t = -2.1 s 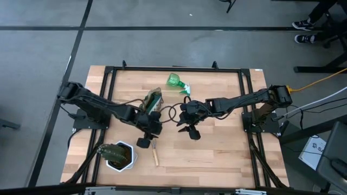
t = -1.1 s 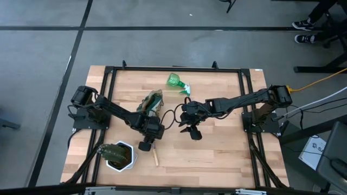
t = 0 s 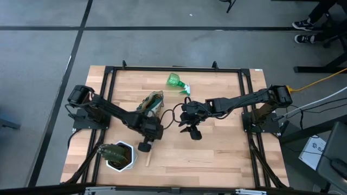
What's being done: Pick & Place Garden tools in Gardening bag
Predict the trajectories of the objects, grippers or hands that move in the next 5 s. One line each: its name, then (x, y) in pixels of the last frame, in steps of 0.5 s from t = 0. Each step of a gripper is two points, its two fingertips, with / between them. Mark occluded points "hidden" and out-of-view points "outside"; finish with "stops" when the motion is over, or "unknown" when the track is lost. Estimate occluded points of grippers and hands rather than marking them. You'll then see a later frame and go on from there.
small wooden-handled garden tool: (150, 153) (152, 147) (152, 134) (149, 121) (147, 109) (145, 98) (144, 101) hidden hidden hidden hidden
robot's left gripper: (156, 139)/(156, 139) (157, 132)/(157, 132) (153, 117)/(152, 117) (147, 105)/(147, 105) (146, 98)/(146, 98) (146, 91)/(146, 91) (148, 89)/(148, 89) (147, 87)/(147, 87) (147, 87)/(147, 87) (148, 91)/(148, 92) (147, 97)/(147, 97)

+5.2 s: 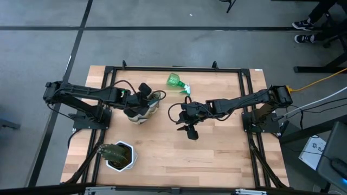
green spray bottle: (178, 83) (178, 83) (178, 83) (178, 83) (178, 83) (178, 83) (178, 83) (178, 83) (178, 83) (180, 80) (183, 75)
robot's left gripper: (147, 99)/(147, 99) (147, 98)/(146, 100) (143, 92)/(143, 96) (136, 84)/(137, 89) (137, 88)/(137, 93) (136, 84)/(137, 89) (135, 80)/(137, 84) (134, 78)/(136, 83) (134, 80)/(135, 84) stops
robot's right gripper: (178, 130)/(177, 124) (177, 130)/(176, 124) (177, 129)/(176, 124) (178, 128)/(177, 122) (176, 123)/(175, 117) (184, 107)/(184, 101) (183, 97)/(183, 92) (182, 95)/(183, 90) (180, 94)/(181, 89) (181, 93)/(181, 92) (179, 86)/(179, 85)

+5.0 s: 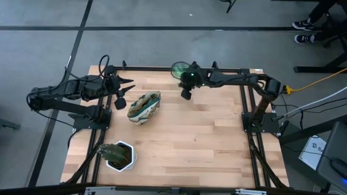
canvas gardening bag: (144, 108) (144, 108) (144, 108) (144, 108) (144, 108) (144, 108) (144, 108) (144, 108) (144, 108) (143, 107) (139, 102)
green spray bottle: (183, 75) (175, 78) (167, 81) (161, 85) (162, 93) (165, 96) (166, 97) (160, 96) (150, 92) (141, 91) (137, 87)
robot's left gripper: (134, 81)/(135, 85) (135, 84)/(136, 88) (134, 88)/(135, 92) (139, 88)/(140, 93) (149, 89)/(148, 98) (157, 89)/(156, 98) (157, 93)/(157, 93) (150, 92)/(150, 92) (140, 85)/(140, 85) (130, 87)/(130, 87) (127, 84)/(127, 84)
robot's right gripper: (179, 86)/(179, 85) (173, 82)/(173, 81) (168, 85)/(168, 84) (166, 100)/(165, 99) (170, 107)/(169, 106) (171, 110)/(170, 109) (172, 111)/(171, 110) (169, 106)/(167, 102) stops

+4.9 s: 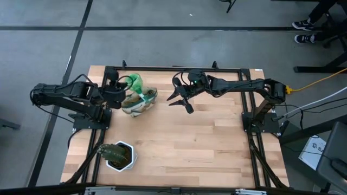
green spray bottle: (137, 87) (133, 88) (131, 89) (132, 90) stops
robot's left gripper: (127, 84)/(127, 84) (122, 87)/(122, 87) (117, 87)/(117, 87) (118, 92)/(118, 92) (121, 89)/(123, 93) (126, 88)/(129, 94) (127, 88)/(127, 95) (126, 89)/(126, 96) (126, 92)/(126, 99) stops
robot's right gripper: (169, 105)/(167, 100) (169, 106)/(167, 101) (169, 106)/(167, 101) (169, 106)/(167, 101) (168, 103)/(166, 99) (157, 103)/(157, 98) (148, 98)/(148, 93) (146, 97)/(146, 90) (145, 97)/(145, 91) (143, 94)/(144, 89) (144, 92)/(144, 91)

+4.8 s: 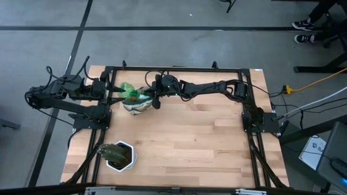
canvas gardening bag: (139, 101) (140, 100) (142, 98) (143, 95) (147, 93) (151, 100) stops
green spray bottle: (132, 92) (132, 93) (136, 90) (140, 90) (146, 94) (163, 100) (166, 98) stops
robot's left gripper: (126, 92)/(126, 99) (126, 92)/(126, 99) (126, 92)/(126, 99) (126, 92)/(126, 99) (126, 92)/(126, 99) (126, 92)/(126, 99) (130, 94)/(129, 100) (144, 89)/(145, 94) (161, 95)/(161, 101) (167, 106)/(163, 114) (161, 105)/(158, 112)
robot's right gripper: (144, 93)/(144, 91) (145, 90)/(145, 89) (150, 86)/(150, 85) (155, 87)/(155, 86) (162, 89)/(162, 89) (159, 81)/(159, 81) (171, 87)/(171, 87) (187, 99)/(187, 98) (186, 104)/(186, 103) (187, 107)/(187, 102) (187, 107)/(187, 101)

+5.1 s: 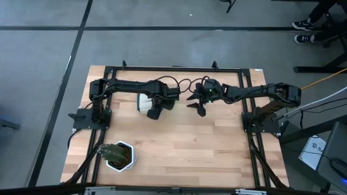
canvas gardening bag: (150, 99) (150, 99) (149, 99) (154, 105) (159, 116) (152, 120) (155, 124) (158, 129) (162, 128) stops
robot's left gripper: (161, 104)/(158, 110) (157, 106)/(157, 106) (157, 105)/(157, 105) (161, 104)/(161, 104) (166, 101)/(166, 101) (167, 113)/(167, 114) (171, 118)/(171, 118) (169, 124)/(169, 124) (167, 121)/(167, 121) (167, 122)/(167, 122) (165, 119)/(165, 119)
robot's right gripper: (187, 106)/(187, 100) (186, 104)/(187, 98) (176, 96)/(178, 92) (163, 99)/(164, 94) (168, 102)/(167, 96) (185, 110)/(183, 105) (179, 118)/(176, 113) (179, 123)/(175, 118) (176, 124)/(173, 118) (172, 127)/(167, 123) (171, 129)/(171, 128)

